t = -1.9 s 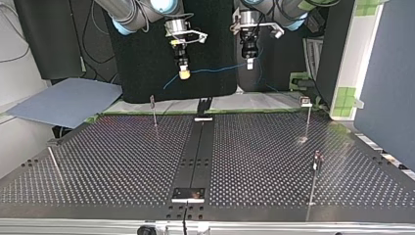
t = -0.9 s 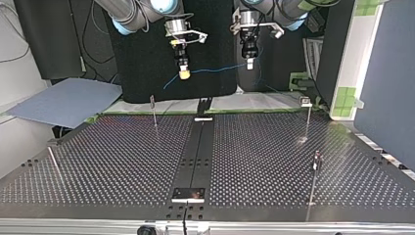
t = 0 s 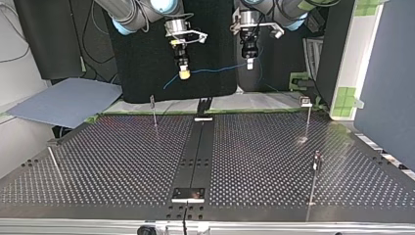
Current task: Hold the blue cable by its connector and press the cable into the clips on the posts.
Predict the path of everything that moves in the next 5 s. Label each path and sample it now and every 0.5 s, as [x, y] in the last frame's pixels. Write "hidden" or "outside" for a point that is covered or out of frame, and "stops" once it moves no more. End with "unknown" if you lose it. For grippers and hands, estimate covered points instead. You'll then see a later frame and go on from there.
blue cable: [227, 69] [227, 69] [227, 69] [227, 69] [227, 68] [228, 67] [232, 67] [235, 68] [234, 69] [236, 73] [241, 84]
robot's left gripper: [250, 68] [250, 68] [250, 68] [250, 68] [250, 68] [250, 65] [250, 65] [250, 65] [248, 70] [257, 74] [265, 84]
robot's right gripper: [185, 74] [185, 74] [185, 74] [185, 74] [185, 74] [185, 74] [191, 74] [199, 73] [201, 68] [199, 73] [203, 87]

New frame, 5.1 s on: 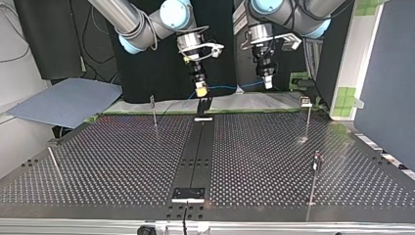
blue cable: [243, 86] [248, 99] [258, 108] [268, 116] [276, 123] [281, 128] [285, 131] [286, 134] [285, 136] [283, 138] [281, 141]
robot's left gripper: [268, 86] [284, 96] [300, 112] [311, 122] [325, 132] [339, 142] [347, 151] [350, 158] [354, 161] [351, 164] [365, 179]
robot's right gripper: [203, 90] [204, 107] [207, 112] [213, 121] [220, 131] [221, 131] [220, 133] [220, 135] [215, 138] [209, 141] [199, 149]

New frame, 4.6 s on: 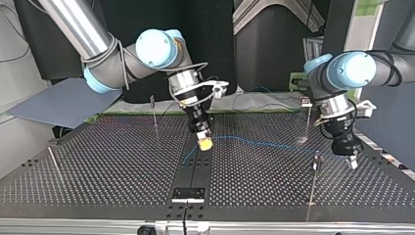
blue cable: [283, 138] [281, 142] [282, 143] [287, 142] [290, 141] [287, 140] [284, 141] [281, 142] [279, 143] stops
robot's left gripper: [355, 167] [364, 179] [362, 179] [368, 181] [371, 181] [367, 177] [356, 179] [363, 187] [359, 188] [355, 179] [343, 162]
robot's right gripper: [208, 142] [196, 151] [194, 152] [201, 152] [211, 147] [210, 144] [201, 152] [192, 160] [190, 160] [193, 159] [199, 157]

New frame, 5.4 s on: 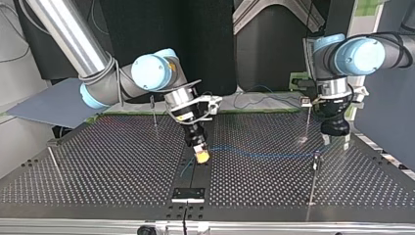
blue cable: [276, 145] [277, 143] [276, 138] [273, 136] [272, 136] stops
robot's left gripper: [337, 145] [349, 152] [347, 145] [331, 140] [326, 134] [326, 148] [323, 148] [321, 148] stops

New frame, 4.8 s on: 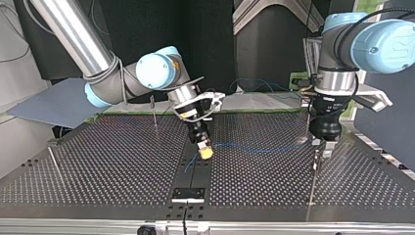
blue cable: [272, 140] [268, 136] [260, 130] [243, 122] [238, 121] [245, 122] [239, 121] stops
robot's left gripper: [322, 149] [309, 137] [288, 122] [259, 116] [257, 117] [268, 129] [261, 133] [250, 126] [244, 123] [242, 126] [239, 135]
robot's right gripper: [208, 150] [208, 149] [209, 148] [209, 143] stops

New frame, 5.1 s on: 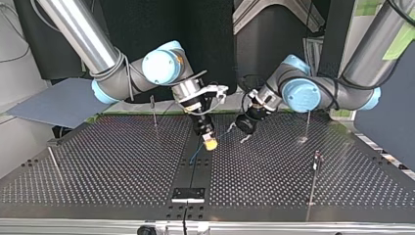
blue cable: [236, 121] [235, 123] [236, 126] [239, 126] [243, 127] [251, 126] [259, 125] [272, 124] [282, 125] [285, 129] [287, 134]
robot's left gripper: [236, 136] [227, 135] [228, 136] [237, 134] [243, 132] [257, 135] [274, 130] [300, 130] [324, 130] [336, 139] [342, 153]
robot's right gripper: [212, 141] [214, 140] [215, 140] [215, 140] [215, 140] [216, 138] [219, 135] [230, 132] [235, 135] [239, 137] [238, 142]

